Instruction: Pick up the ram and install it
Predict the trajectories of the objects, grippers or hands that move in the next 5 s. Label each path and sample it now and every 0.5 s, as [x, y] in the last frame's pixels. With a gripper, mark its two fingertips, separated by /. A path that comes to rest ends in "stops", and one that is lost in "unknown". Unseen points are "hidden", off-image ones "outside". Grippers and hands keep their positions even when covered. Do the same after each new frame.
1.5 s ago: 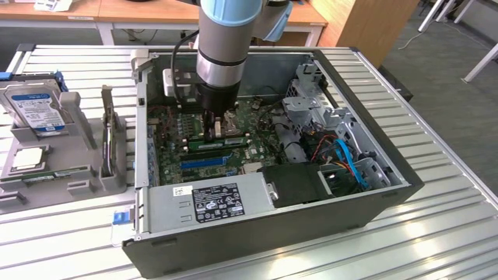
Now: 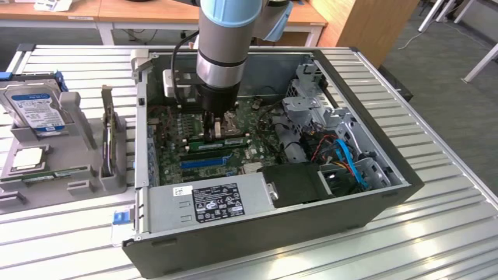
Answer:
gripper: [208, 142]/[208, 142] [208, 142]/[208, 142] [208, 142]/[208, 142] [208, 142]/[208, 142] [208, 140]/[208, 140] [208, 138]/[208, 138] [208, 135]/[208, 135] [209, 133]/[209, 133] [209, 131]/[209, 131] [209, 128]/[209, 128] [209, 125]/[209, 125]

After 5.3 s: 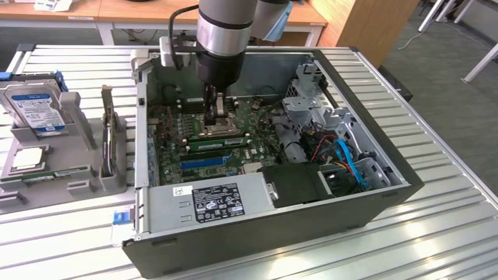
gripper: [209, 123]/[209, 123] [209, 120]/[209, 120] [209, 118]/[209, 118] [210, 116]/[210, 116] [210, 116]/[210, 116] [211, 116]/[211, 116] [215, 116]/[215, 116] [219, 116]/[219, 116] [223, 115]/[223, 115] [225, 115]/[226, 115] [227, 115]/[227, 115]

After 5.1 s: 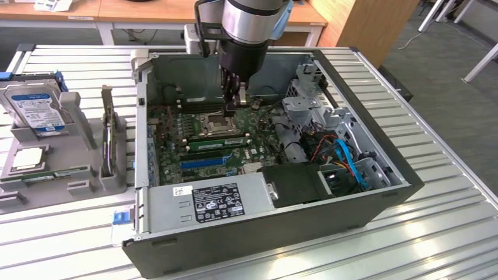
gripper: [227, 115]/[227, 115] [227, 114]/[227, 114] [227, 112]/[227, 112] [228, 109]/[228, 109] [228, 107]/[228, 107] stops

